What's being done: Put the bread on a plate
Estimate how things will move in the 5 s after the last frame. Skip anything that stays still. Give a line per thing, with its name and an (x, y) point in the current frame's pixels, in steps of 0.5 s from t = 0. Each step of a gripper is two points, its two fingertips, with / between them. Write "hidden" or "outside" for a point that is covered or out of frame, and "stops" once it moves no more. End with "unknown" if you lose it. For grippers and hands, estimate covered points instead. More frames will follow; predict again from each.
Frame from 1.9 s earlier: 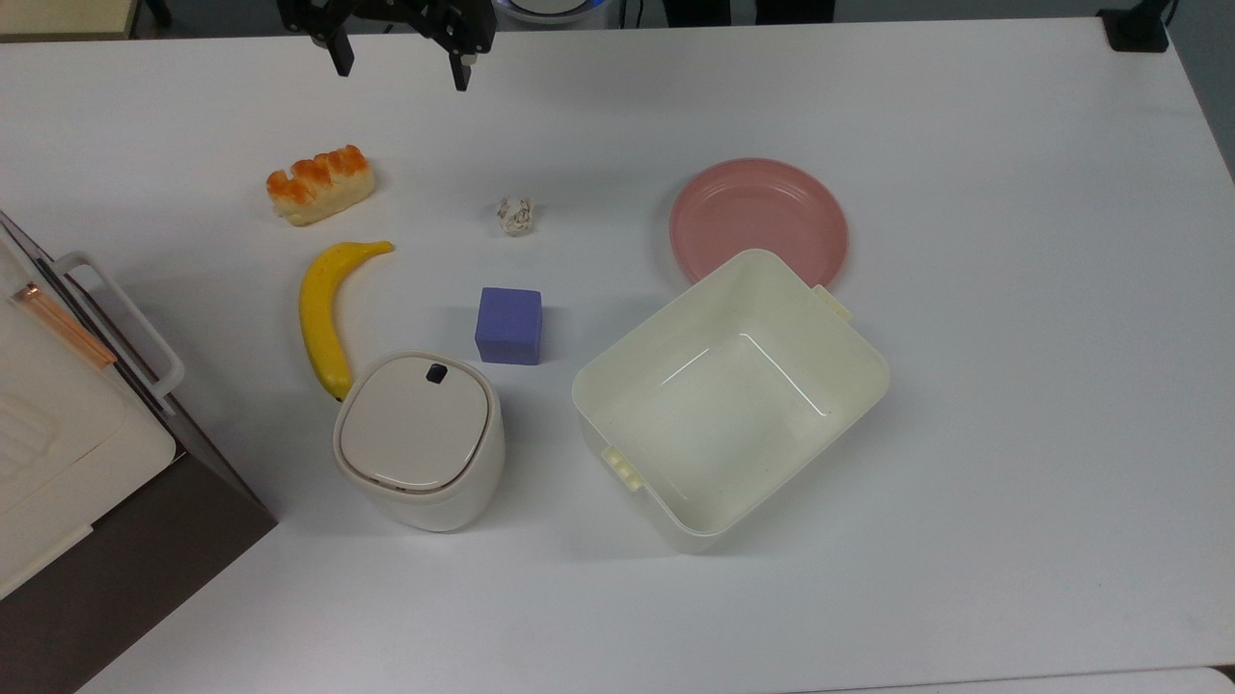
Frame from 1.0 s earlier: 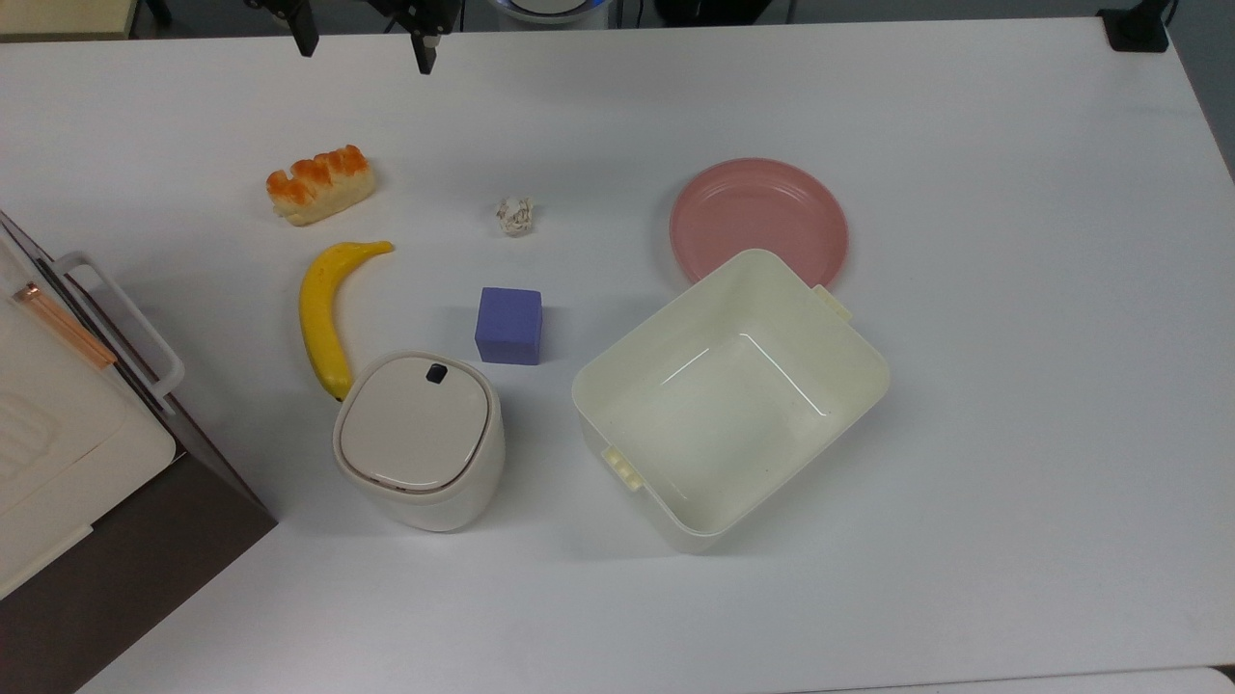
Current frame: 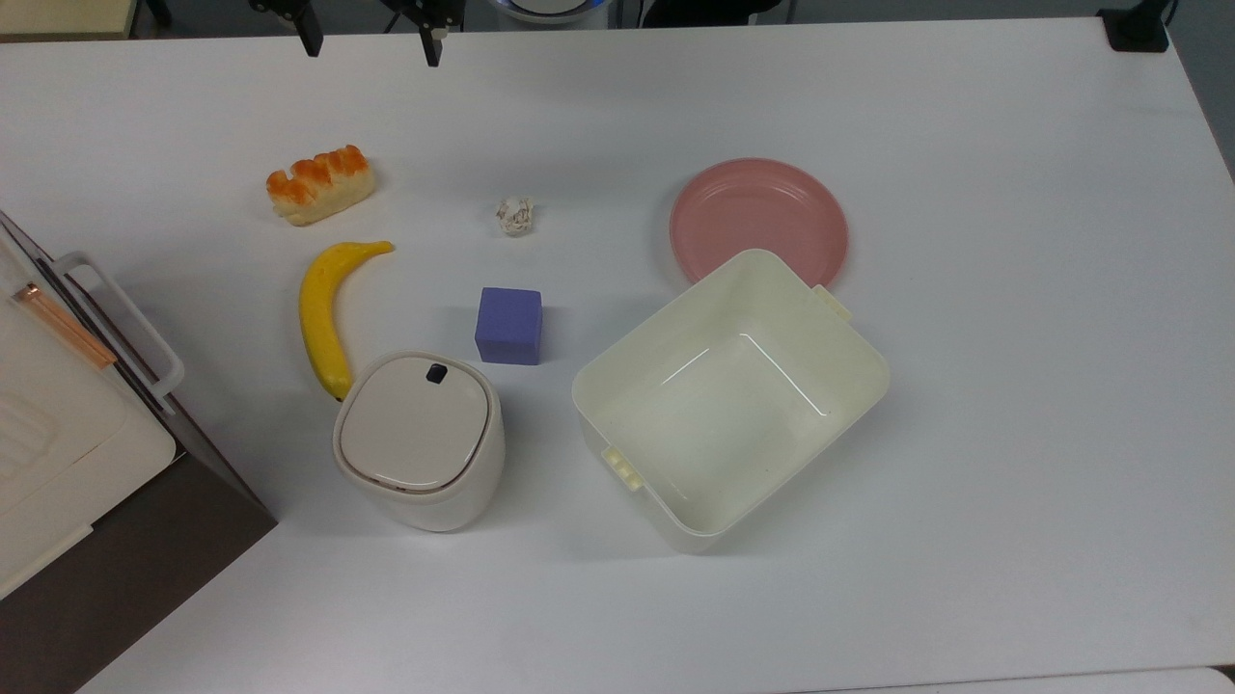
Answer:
gripper: (321, 46)/(430, 56) (323, 47)/(432, 57) (338, 49)/(440, 58) (311, 30)/(394, 47) (336, 105)/(394, 147) (314, 156)/(364, 207) (290, 145)/(339, 197) (273, 141)/(322, 193) (274, 146)/(322, 197) (289, 183)/(309, 202) (291, 196)/(298, 201)

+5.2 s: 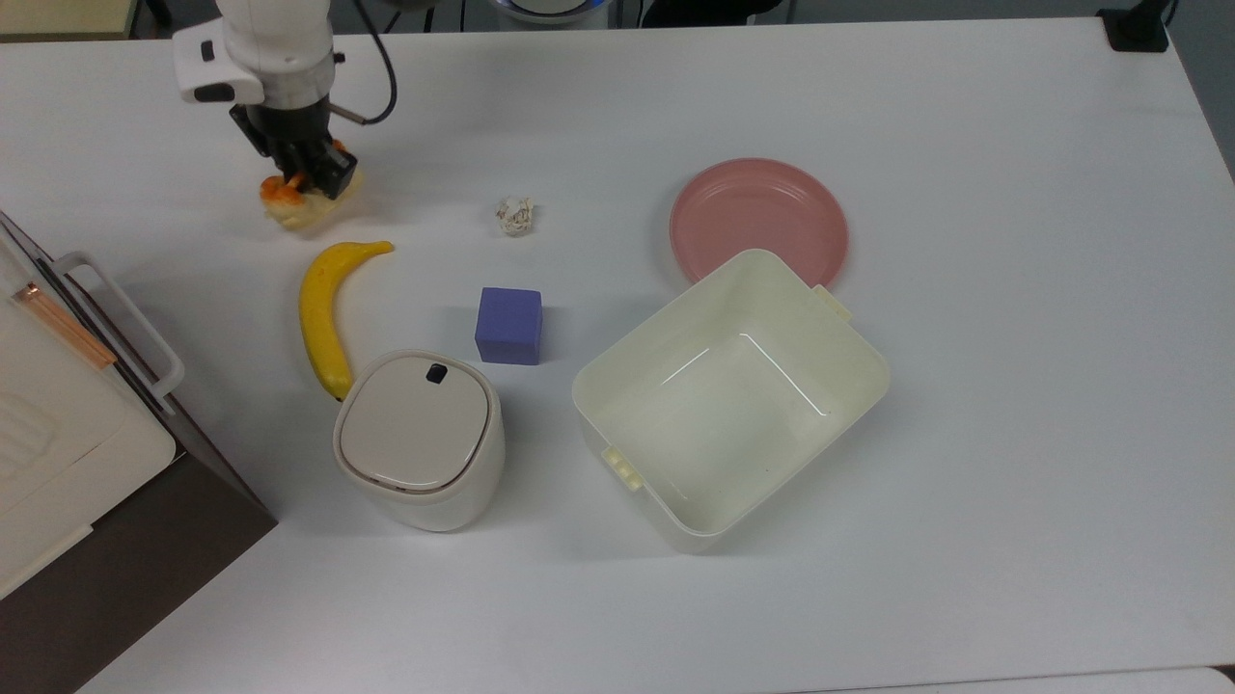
bread loaf with orange top: (311, 189) (382, 79) (489, 68) (618, 96) (709, 145) (734, 212) (750, 214) stops
gripper: (295, 194)/(303, 199) (364, 78)/(375, 79) (469, 73)/(480, 71) (611, 94)/(622, 93) (704, 155)/(713, 156) (721, 208)/(740, 213) (715, 201)/(770, 212) (593, 166)/(647, 154) (485, 146)/(540, 124) (403, 110)/(478, 100) (346, 78)/(430, 82)

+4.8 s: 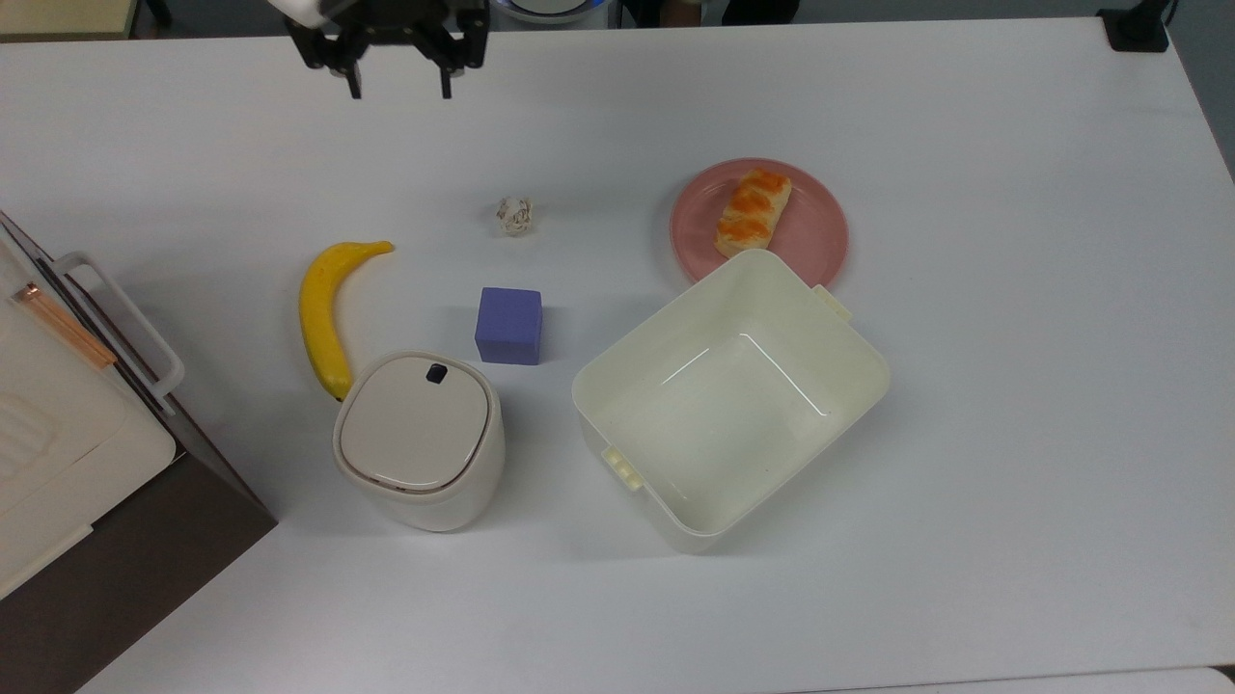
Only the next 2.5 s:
gripper: (360, 88)/(442, 88) (328, 76)/(413, 88) (313, 59)/(420, 80) (329, 38)/(436, 59) (339, 43)/(445, 60) (356, 48)/(461, 60)

